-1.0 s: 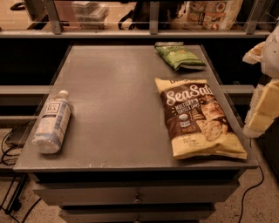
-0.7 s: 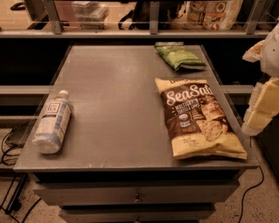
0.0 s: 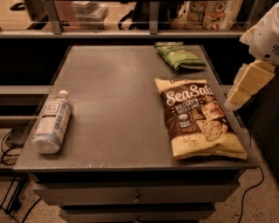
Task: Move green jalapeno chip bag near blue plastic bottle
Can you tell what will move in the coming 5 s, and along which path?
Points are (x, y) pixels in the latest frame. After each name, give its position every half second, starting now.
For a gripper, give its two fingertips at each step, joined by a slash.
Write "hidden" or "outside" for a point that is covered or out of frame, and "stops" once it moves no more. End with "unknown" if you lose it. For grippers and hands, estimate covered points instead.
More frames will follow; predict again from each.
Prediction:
robot gripper: (230, 105)/(242, 40) (217, 98)/(232, 37) (204, 90)/(222, 34) (191, 84)/(213, 33) (179, 78)/(205, 37) (174, 73)/(200, 41) (170, 72)/(196, 43) (167, 72)/(193, 44) (165, 71)/(189, 45) (164, 71)/(188, 47) (167, 69)/(185, 50)

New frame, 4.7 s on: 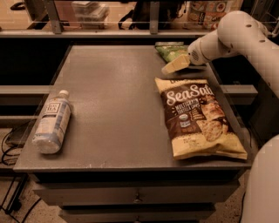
green jalapeno chip bag: (179, 57) (178, 54) (172, 53) (166, 51) (155, 41) (145, 32) (139, 34) (121, 39) (106, 52) (97, 67) (95, 78)
robot gripper: (165, 71)/(188, 48) (169, 68)/(184, 50) (169, 63)/(180, 49) (167, 57)/(175, 46) (160, 46)/(168, 35) (152, 37)/(160, 24) (146, 38)/(154, 25) (131, 43)/(139, 29) (118, 56)/(125, 41) (109, 72)/(116, 56) (108, 84)/(115, 67)

